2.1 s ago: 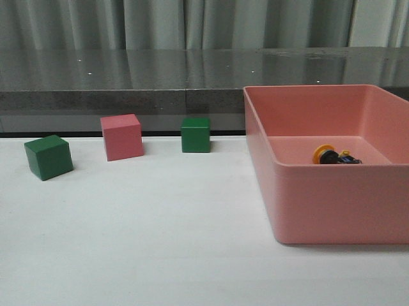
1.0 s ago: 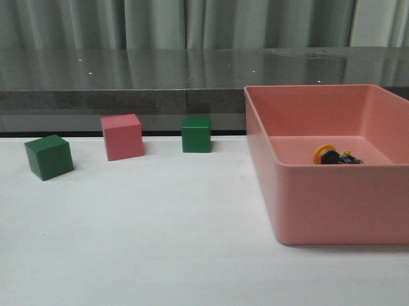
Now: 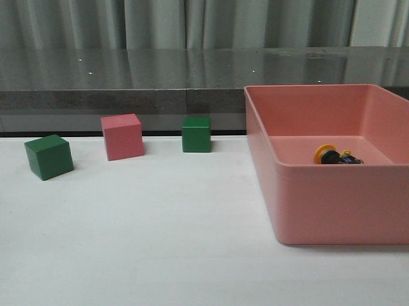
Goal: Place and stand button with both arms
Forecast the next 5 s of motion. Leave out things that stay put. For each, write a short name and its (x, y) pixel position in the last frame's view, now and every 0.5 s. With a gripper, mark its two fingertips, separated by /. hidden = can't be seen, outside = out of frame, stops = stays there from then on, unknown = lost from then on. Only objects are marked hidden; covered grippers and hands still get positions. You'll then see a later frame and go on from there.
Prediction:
yellow-capped push button: (339, 159) (339, 159) (339, 159) (339, 159) (324, 106) (245, 93) (153, 136) (144, 193) stops
robot's right gripper: outside (391, 73)/outside (367, 138)/(404, 135) (364, 168)/(393, 166) (364, 130)/(383, 130) (276, 28)/(288, 25) (177, 132)/(183, 120) (168, 182)/(172, 167) (166, 187)/(174, 158) (181, 73)/(194, 56) outside

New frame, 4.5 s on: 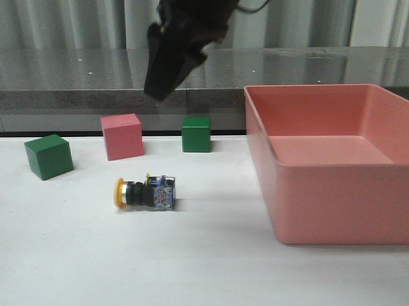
robot's left gripper: outside outside outside outside outside outside outside (35, 62)/(70, 74) (85, 111)/(104, 131) (109, 150)/(116, 172) (125, 152)/(126, 181)
robot's right gripper: (181, 73)/(194, 56) outside outside stops

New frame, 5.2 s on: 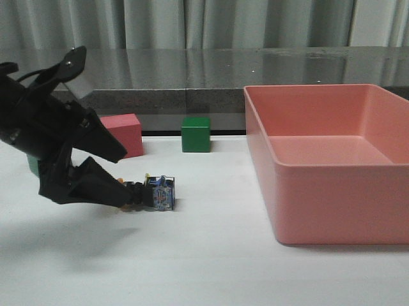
yellow-capped push button: (144, 193) (144, 193) (144, 193) (146, 194) (126, 180) (95, 110) (65, 117) (94, 152) (111, 172) (112, 179) (112, 180)
robot's left gripper: (131, 163)/(132, 194) (136, 187)/(136, 219) (143, 192)/(145, 222) (139, 200)/(139, 215) (124, 183)/(122, 195) (86, 109)/(80, 120) (52, 103)/(39, 117) (103, 153)/(88, 166) (106, 161)/(91, 174) (107, 173)/(92, 187) (108, 174)/(93, 188)

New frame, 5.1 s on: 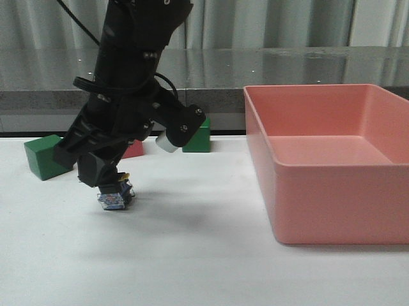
robot's left gripper: (108, 174)/(93, 188) (115, 174)/(87, 201) (116, 140)/(89, 167) (73, 49)/(64, 63) outside outside stops

